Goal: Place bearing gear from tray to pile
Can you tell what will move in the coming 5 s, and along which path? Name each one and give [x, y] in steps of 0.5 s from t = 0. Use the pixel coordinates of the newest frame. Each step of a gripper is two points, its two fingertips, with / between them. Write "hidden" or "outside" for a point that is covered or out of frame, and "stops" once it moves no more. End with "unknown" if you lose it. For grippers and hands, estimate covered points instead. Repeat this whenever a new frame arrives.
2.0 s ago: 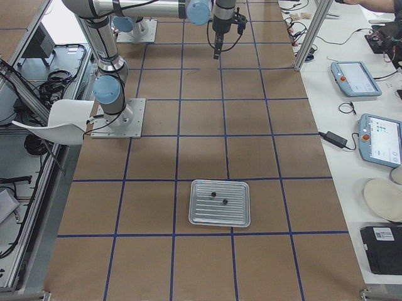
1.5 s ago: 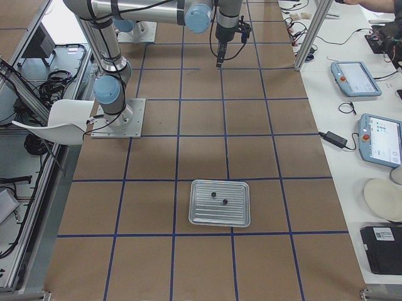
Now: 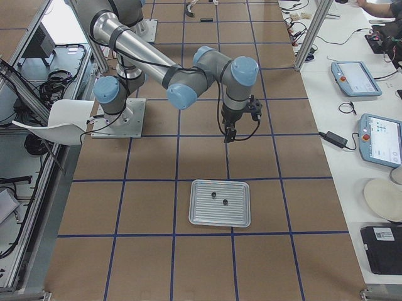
small black bearing gear: [225, 201] [225, 201] [225, 201] [225, 201] [225, 201] [225, 201] [225, 201] [227, 188] [229, 173] [228, 139] [227, 108]
robot's right gripper: [225, 124]/[227, 142] [226, 157]/[229, 175] [228, 176]/[231, 195] [226, 184]/[228, 203] [225, 189]/[226, 206] [224, 193]/[224, 204] [224, 197]/[224, 202] [222, 191]/[223, 196] [227, 166]/[227, 171] [231, 136]/[231, 140] [228, 105]/[227, 109]

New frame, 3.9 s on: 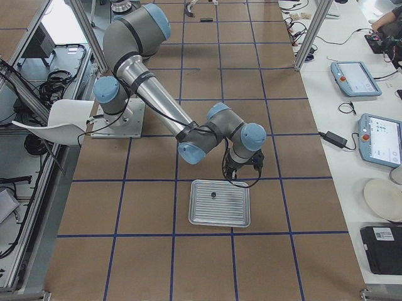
small black bearing gear: [229, 176] [228, 143] [227, 110] [221, 89] [215, 68] [209, 61] [204, 60] [202, 61] [203, 63] hidden hidden
robot's left gripper: outside/[211, 1] outside/[211, 1] outside/[210, 1] outside/[211, 1] outside/[211, 1] outside/[211, 1] outside/[211, 1] outside/[211, 1] outside/[212, 4] [212, 11]/[213, 20] [211, 35]/[212, 44]
robot's right gripper: [226, 169]/[226, 174] [231, 139]/[231, 143] [228, 108]/[227, 112] [222, 86]/[221, 90] [216, 63]/[215, 66] [207, 57]/[206, 60] [202, 57]/[201, 60] [203, 57]/[202, 61] [216, 53]/[212, 63] [228, 66]/[224, 79] [227, 101]/[225, 116]

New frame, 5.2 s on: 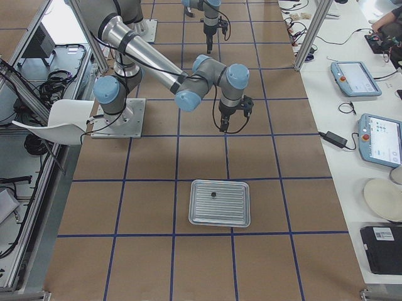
small black bearing gear: hidden hidden [205, 62] [206, 59] [208, 55] [210, 46] [213, 28] [214, 13] [211, 13] [208, 13] [207, 13]
small black bearing gear: [214, 194] [214, 194] [214, 194] [214, 194] [214, 194] [214, 194] [214, 194] [214, 194] [216, 191] [222, 176] [234, 129]
robot's left gripper: [208, 41]/[209, 51] [205, 51]/[205, 61] [204, 55]/[204, 64] [204, 59]/[204, 65] [205, 59]/[205, 62] [212, 42]/[212, 45] [216, 21]/[216, 24] [212, 10]/[213, 13] [209, 8]/[209, 10] [209, 4]/[210, 9] outside/[212, 4]
robot's right gripper: [224, 113]/[222, 129] [217, 140]/[217, 158] [220, 167]/[222, 186] [221, 184]/[224, 202] [218, 187]/[220, 203] [214, 190]/[215, 204] [213, 191]/[214, 203] [213, 194]/[214, 201] [213, 194]/[213, 199] [220, 181]/[221, 186] [235, 125]/[235, 129]

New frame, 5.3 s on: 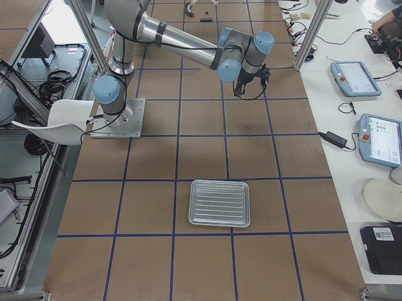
small black bearing gear: [236, 94] [225, 69] [214, 65] [206, 63] stops
robot's left gripper: outside outside outside outside outside outside [213, 27]/[215, 36] [206, 50]/[207, 60] [206, 58]/[206, 67] [206, 61]/[206, 69] [207, 61]/[208, 64]
robot's right gripper: [236, 91]/[236, 95] [225, 67]/[224, 70] [212, 62]/[211, 65] [206, 60]/[205, 63] [210, 57]/[208, 66] [222, 57]/[221, 69] [221, 56]/[220, 68] stops

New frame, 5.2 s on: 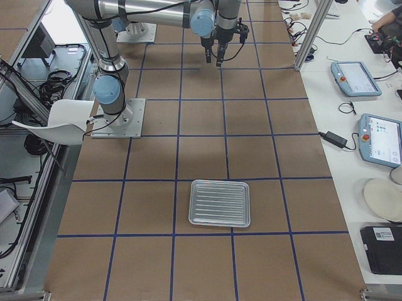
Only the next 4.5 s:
robot's left gripper: [209, 59]/[209, 62] [216, 38]/[216, 41] [216, 17]/[216, 20] [211, 7]/[211, 10] [209, 7]/[208, 9] [208, 6]/[208, 9] outside/[209, 5] outside outside outside

